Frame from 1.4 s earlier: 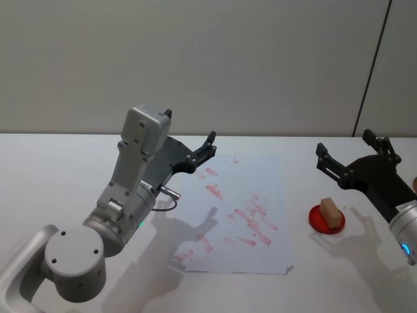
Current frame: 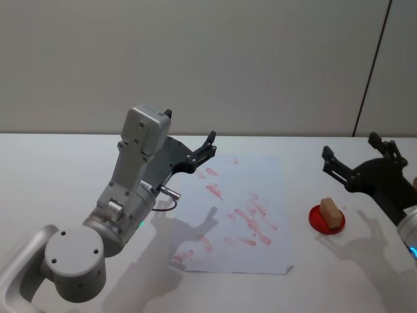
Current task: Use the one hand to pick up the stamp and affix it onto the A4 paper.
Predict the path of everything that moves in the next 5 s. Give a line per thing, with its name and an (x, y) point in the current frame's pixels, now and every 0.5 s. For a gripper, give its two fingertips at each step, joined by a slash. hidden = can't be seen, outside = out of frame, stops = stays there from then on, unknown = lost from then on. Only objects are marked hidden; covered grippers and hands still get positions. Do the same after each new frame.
tan rectangular stamp: (331, 213) (331, 213) (331, 213) (331, 213) (331, 213) (332, 213) (335, 212) (334, 212) (327, 199) (318, 175) (299, 162)
round red ink pad: (327, 219) (327, 219) (327, 219) (327, 219) (327, 219) (327, 219) (332, 218) (338, 220) (342, 223) (344, 223) (345, 224)
robot's right gripper: (326, 154)/(369, 140) (344, 168)/(386, 156) (333, 199)/(372, 184) (326, 214)/(363, 198) (315, 217)/(351, 201) (311, 223)/(347, 208) (315, 222)/(340, 211) (324, 220)/(332, 216) (323, 219)/(332, 216) (317, 190)/(326, 187) (285, 154)/(293, 150)

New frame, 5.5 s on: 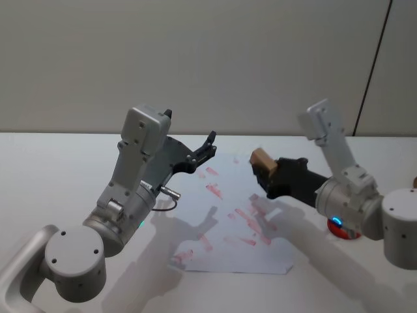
tan rectangular stamp: (264, 165) (257, 190) (252, 206) (256, 197) (269, 173) (283, 148) (322, 157) (348, 174) (351, 194) (352, 207) (345, 210)
robot's right gripper: (254, 172)/(262, 167) (250, 202)/(257, 196) (246, 215)/(252, 210) (246, 218)/(253, 212) (244, 197)/(251, 191) (267, 147)/(275, 143) (316, 163)/(324, 159) (339, 180)/(348, 176) (341, 201)/(350, 198) (344, 216)/(353, 212) (337, 215)/(345, 211)

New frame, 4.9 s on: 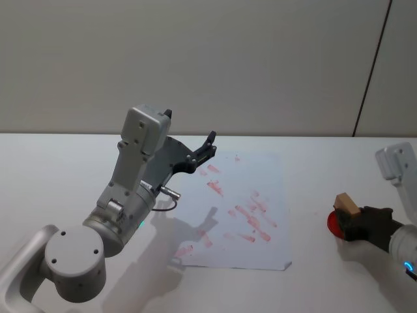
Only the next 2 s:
robot's right gripper: (338, 215)/(346, 212) (330, 213)/(346, 207) (321, 216)/(353, 203) (319, 216)/(355, 202) (318, 201)/(357, 187)

